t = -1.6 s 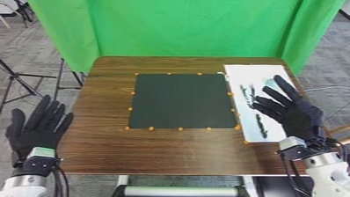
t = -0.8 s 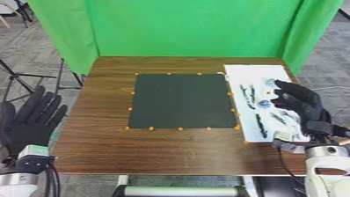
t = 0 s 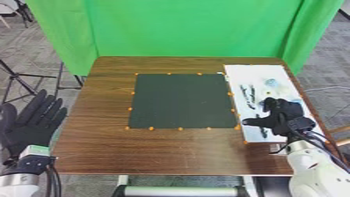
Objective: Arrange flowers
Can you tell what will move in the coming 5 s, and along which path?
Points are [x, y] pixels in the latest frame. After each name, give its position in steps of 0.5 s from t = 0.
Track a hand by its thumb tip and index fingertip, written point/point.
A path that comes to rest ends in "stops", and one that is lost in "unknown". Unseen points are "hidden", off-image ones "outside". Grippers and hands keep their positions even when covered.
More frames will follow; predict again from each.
single dark green leafy stem: [261, 126] [261, 126] [261, 126] [260, 124] [257, 119] [254, 115] [233, 108] [190, 103] [155, 108] [152, 114] [153, 115]
left hand: [8, 105]/[43, 91] [8, 106]/[43, 92] [9, 107]/[43, 94] [9, 108]/[42, 94] [7, 107]/[40, 94] [5, 106]/[38, 93] [6, 106]/[38, 94] [11, 107]/[42, 95] [20, 107]/[50, 96] [32, 104]/[60, 94] [35, 103]/[62, 94]
right hand: [244, 122]/[265, 108] [247, 126]/[266, 113] [250, 130]/[267, 118] [252, 130]/[265, 120] [250, 127]/[260, 116] [249, 123]/[254, 113] [230, 116]/[231, 107] [190, 112]/[189, 103] [156, 118]/[155, 109] [154, 124]/[151, 115] [154, 123]/[153, 114]

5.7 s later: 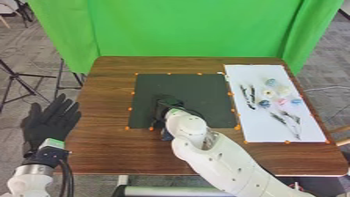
three-branched green sprig: [288, 123] [288, 123] [288, 123] hidden [288, 123] [288, 123] [286, 124] [261, 117] [220, 106] [185, 108] [183, 111]
left hand: [36, 104]/[62, 95] [34, 106]/[61, 97] [30, 109]/[58, 100] [26, 111]/[55, 101] [27, 111]/[56, 101] [28, 112]/[57, 101] [26, 113]/[56, 102] [27, 113]/[56, 102] [30, 111]/[58, 101] [39, 106]/[68, 97] [50, 103]/[77, 96]
right hand: [153, 122]/[155, 112] [153, 117]/[158, 107] [181, 104]/[191, 96] [243, 89]/[259, 86] [278, 109]/[295, 105] [285, 123]/[300, 117] [287, 127]/[296, 122] [263, 120]/[269, 116] [225, 109]/[230, 105] [189, 111]/[193, 106] [189, 114]/[191, 109]

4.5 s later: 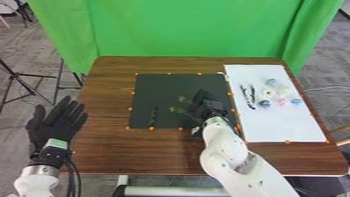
three-branched green sprig: [185, 108] [183, 111] [179, 112] stops
left hand: [39, 106]/[68, 97] [50, 103]/[77, 96] [49, 105]/[76, 98] [48, 107]/[74, 100] [47, 108]/[74, 101] [46, 109]/[73, 102] [44, 109]/[71, 101] [45, 109]/[72, 100] [44, 110]/[72, 102] stops
right hand: [189, 111]/[193, 106] [189, 114]/[191, 109] [185, 110]/[192, 104] [184, 109]/[191, 101] [185, 119]/[185, 105] [186, 115]/[189, 103] [203, 97]/[214, 91] [226, 92]/[238, 85] [233, 94]/[241, 87] [240, 96]/[244, 88] [244, 97]/[246, 91]

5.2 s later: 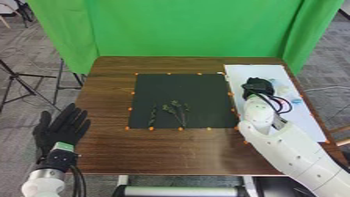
forked dark green stem: [250, 96] [247, 86] [229, 88] [220, 94] [214, 101] [207, 107] [201, 111] stops
left hand: [45, 112]/[73, 104] [48, 113]/[74, 105] [48, 114]/[74, 106] [50, 113]/[76, 106] [53, 112]/[79, 106] [56, 112]/[81, 106] [57, 112]/[81, 106] [54, 113]/[79, 106] [51, 113]/[78, 106] [53, 112]/[80, 105] [53, 115]/[80, 108]
right hand: [244, 97]/[247, 91] [241, 90]/[244, 84] [222, 93]/[227, 87] [213, 98]/[218, 92] [207, 104]/[211, 98] [202, 109]/[206, 102] [202, 110]/[208, 102] [219, 103]/[226, 94] [246, 94]/[253, 86] [257, 106]/[262, 97] [261, 110]/[264, 101]

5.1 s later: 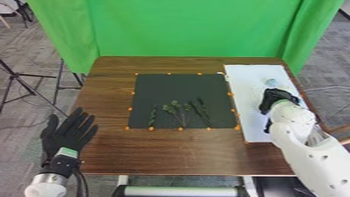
dark blue flower: [265, 104] [267, 106] [209, 91] [151, 100] [142, 104] [142, 111] stops
left hand: [53, 115]/[80, 108] [53, 117]/[80, 110] [49, 109]/[75, 101] [54, 95]/[78, 88] [59, 95]/[84, 88] [65, 92]/[89, 87] [61, 95]/[81, 90] [52, 97]/[77, 90] [48, 100]/[72, 93] [44, 103]/[67, 95] [46, 99]/[69, 91]
right hand: [262, 111]/[265, 102] [264, 112]/[267, 104] [209, 97]/[208, 88] [152, 103]/[148, 95] [143, 107]/[138, 99] [142, 114]/[136, 106] [141, 117]/[137, 106] [155, 101]/[155, 88] [213, 100]/[216, 90] [271, 100]/[278, 92] [281, 104]/[286, 96]

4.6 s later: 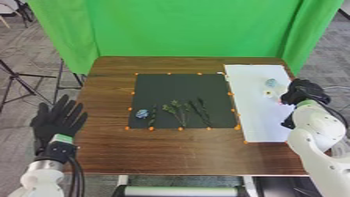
pink flower: [282, 102] [282, 102] [279, 104] [270, 103] [228, 92] [183, 90] [151, 90] [153, 95] [154, 100] stops
left hand: [43, 104]/[66, 96] [47, 97]/[70, 89] [51, 94]/[74, 86] [53, 96]/[77, 88] [54, 98]/[77, 90] [62, 96]/[86, 89] [73, 92]/[96, 85] [73, 92]/[95, 85] [72, 92]/[94, 86] [66, 96]/[89, 89] [55, 104]/[78, 97]
right hand: [282, 100]/[290, 92] [280, 105]/[285, 97] [278, 110]/[280, 101] [270, 107]/[272, 99] [231, 97]/[232, 89] [186, 94]/[185, 86] [154, 94]/[151, 85] [156, 99]/[154, 91] [159, 102]/[157, 93] [182, 93]/[182, 82] [255, 81]/[262, 73]

